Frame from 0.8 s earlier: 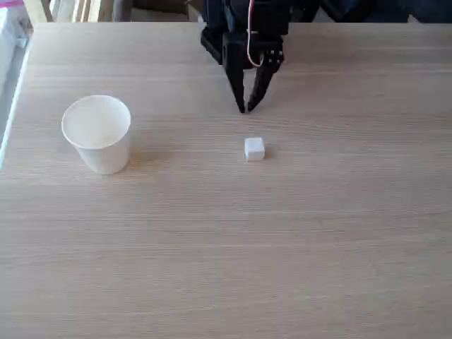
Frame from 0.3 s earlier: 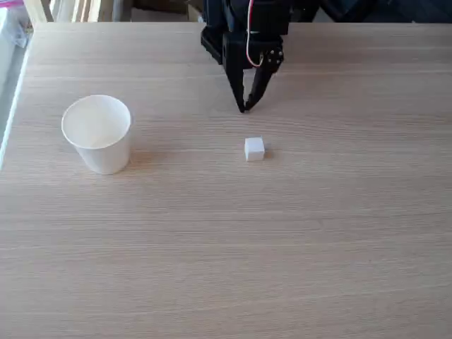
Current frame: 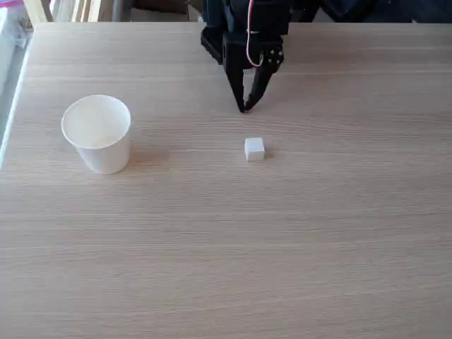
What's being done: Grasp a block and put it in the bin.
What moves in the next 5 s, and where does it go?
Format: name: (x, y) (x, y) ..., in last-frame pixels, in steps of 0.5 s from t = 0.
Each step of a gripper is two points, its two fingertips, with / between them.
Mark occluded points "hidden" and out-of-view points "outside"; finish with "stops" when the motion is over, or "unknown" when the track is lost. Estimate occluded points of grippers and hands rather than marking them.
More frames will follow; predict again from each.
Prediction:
small white block: (254, 149) (254, 149) (254, 149) (254, 149) (254, 149) (254, 149) (254, 149) (253, 149) (252, 149) (240, 145) (189, 125)
gripper: (245, 110)/(245, 110) (245, 110)/(245, 110) (244, 111)/(244, 111) (244, 116)/(263, 114) (240, 121)/(267, 118) (240, 129)/(268, 125) (243, 138)/(271, 134) (244, 147)/(273, 143) (243, 154)/(272, 151) (244, 155)/(255, 153) (221, 151)/(235, 152)

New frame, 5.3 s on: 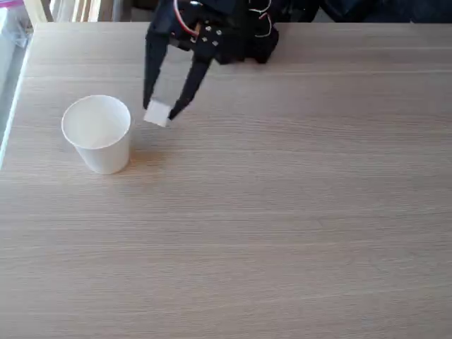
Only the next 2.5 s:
small white block: (157, 112) (96, 114) (104, 140) (100, 145) stops
gripper: (151, 114)/(165, 120) (85, 111)/(97, 118) (85, 112)/(107, 126) (184, 137)/(184, 137) (250, 126)/(250, 126) (252, 110)/(252, 110)

